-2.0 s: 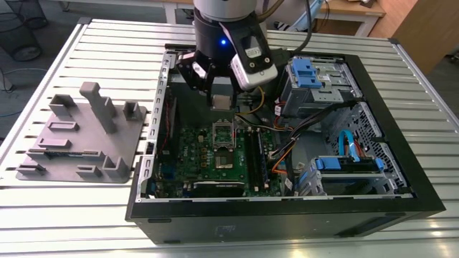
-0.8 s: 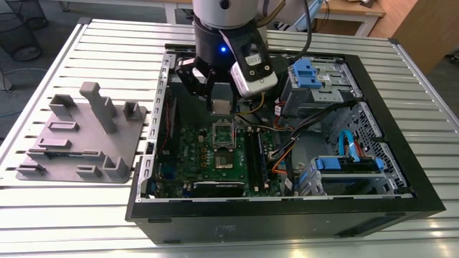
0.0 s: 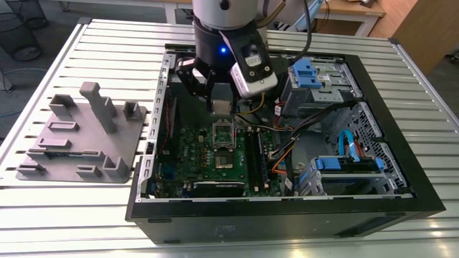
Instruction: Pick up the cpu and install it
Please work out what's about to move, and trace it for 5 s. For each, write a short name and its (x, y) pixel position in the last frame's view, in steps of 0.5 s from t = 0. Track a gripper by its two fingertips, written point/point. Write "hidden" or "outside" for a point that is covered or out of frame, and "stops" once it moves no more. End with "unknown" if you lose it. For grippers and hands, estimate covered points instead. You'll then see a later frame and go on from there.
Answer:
square silver CPU: (221, 108) (221, 109) (221, 110) (221, 111) (221, 111) (221, 112) (221, 116) (221, 120) (221, 125) (220, 129) (221, 133)
gripper: (234, 113)/(213, 112) (234, 114)/(213, 114) (234, 116)/(213, 115) (234, 116)/(213, 116) (234, 116)/(213, 116) (234, 117)/(213, 117) (234, 120)/(213, 120) (234, 125)/(213, 125) (234, 131)/(214, 130) (234, 135)/(213, 135) (234, 139)/(214, 139)

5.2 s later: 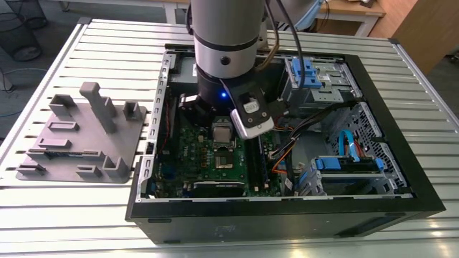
square silver CPU: (222, 134) (223, 137) (224, 140) (224, 142) (224, 142) stops
gripper: (235, 140)/(215, 140) (237, 143)/(217, 142) (238, 145)/(218, 145) (237, 146)/(218, 146) (237, 147)/(218, 146) (237, 147)/(218, 146) stops

